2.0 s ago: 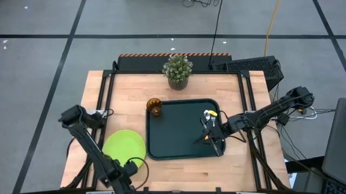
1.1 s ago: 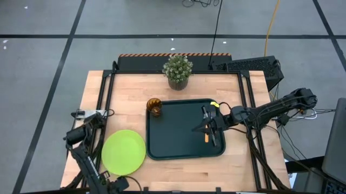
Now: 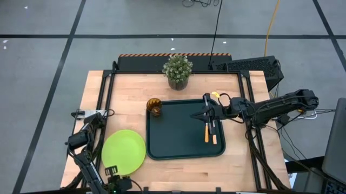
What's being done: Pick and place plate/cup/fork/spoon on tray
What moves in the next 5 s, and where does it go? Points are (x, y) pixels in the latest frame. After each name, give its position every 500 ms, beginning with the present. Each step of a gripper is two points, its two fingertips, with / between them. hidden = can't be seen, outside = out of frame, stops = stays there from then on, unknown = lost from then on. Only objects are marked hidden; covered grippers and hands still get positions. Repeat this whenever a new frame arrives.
green plate: (124, 152) (124, 152) (123, 151) (122, 150) (122, 149) (122, 148) (122, 146) (122, 144) (123, 142) (125, 141) (129, 142)
robot's left gripper: (117, 180)/(118, 183) (118, 175)/(118, 178) (118, 173)/(118, 176) (118, 171)/(119, 174) (116, 171)/(116, 172) (114, 170)/(114, 170) (112, 168)/(112, 168) (116, 165)/(116, 165) (120, 162)/(120, 162) (122, 161)/(122, 161) (127, 162)/(127, 162)

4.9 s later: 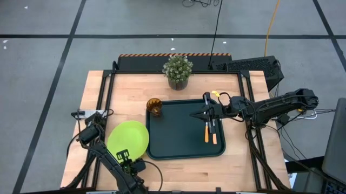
green plate: (128, 142) (131, 141) (133, 140) (135, 138) (137, 137) (139, 136) (142, 135) (143, 134) (144, 134) stops
robot's left gripper: (127, 162)/(127, 162) (127, 162)/(127, 162) (131, 159)/(131, 159) (132, 157)/(132, 157) (134, 155)/(134, 155) (135, 155)/(135, 155) (136, 153)/(136, 153) (137, 153)/(137, 153) (136, 154)/(136, 154) (138, 152)/(138, 152) (138, 152)/(138, 152)
robot's right gripper: (190, 114)/(190, 114) (190, 114)/(190, 114) (190, 113)/(190, 113) (190, 113)/(190, 113) (190, 113)/(190, 113) (185, 115)/(185, 115) (175, 120)/(176, 119) (167, 123)/(168, 124) (163, 125)/(165, 127) (164, 126)/(166, 127) (164, 128)/(167, 130)

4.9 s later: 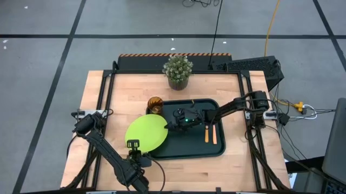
green plate: (146, 134) (146, 133) (145, 132) (146, 138) (147, 143) (151, 143) (159, 139) (170, 140) (180, 131) (183, 128) (182, 127)
robot's left gripper: (139, 152)/(139, 152) (139, 152)/(139, 152) (137, 153)/(137, 153) (131, 158)/(131, 159) (129, 158)/(129, 160) (129, 155)/(129, 157) (133, 152)/(134, 153) (129, 150)/(129, 151) (129, 148)/(129, 149) stops
robot's right gripper: (164, 127)/(166, 129) (165, 131)/(165, 131) (165, 131)/(165, 131) (166, 133)/(166, 133) (167, 137)/(167, 137) (170, 139)/(170, 139) (181, 132)/(181, 132) (188, 135)/(188, 135) (201, 127)/(201, 127) (201, 126)/(201, 126) (201, 124)/(201, 124)

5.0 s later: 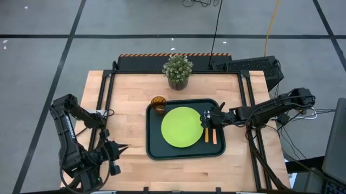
robot's right gripper: (201, 124)/(201, 124) (199, 124)/(203, 124) (196, 128)/(199, 126) (198, 126)/(197, 121) (222, 120)/(224, 118) (229, 125)/(229, 125) (224, 131)/(224, 131) (222, 136)/(222, 136) (220, 135)/(220, 135) (219, 131)/(219, 131) (223, 128)/(223, 128)

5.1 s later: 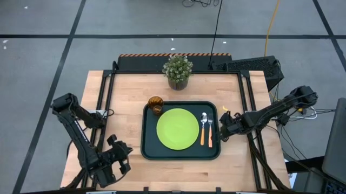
robot's right gripper: (224, 127)/(224, 127) (205, 118)/(205, 118) (186, 113)/(186, 113) (181, 108)/(181, 108) (180, 107)/(180, 107) (179, 105)/(179, 105) (179, 108)/(179, 108) (179, 110)/(179, 110) (173, 104)/(173, 104) (169, 104)/(169, 104) (165, 103)/(165, 103)

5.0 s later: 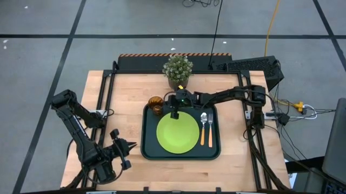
robot's right gripper: (165, 103)/(165, 103) (164, 102)/(164, 102) (163, 104)/(163, 104) (164, 106)/(164, 106) (186, 117)/(186, 117) (197, 111)/(197, 111) (204, 109)/(204, 109) (207, 110)/(207, 110) (204, 112)/(204, 112) (203, 111)/(203, 111) (206, 112)/(206, 112)

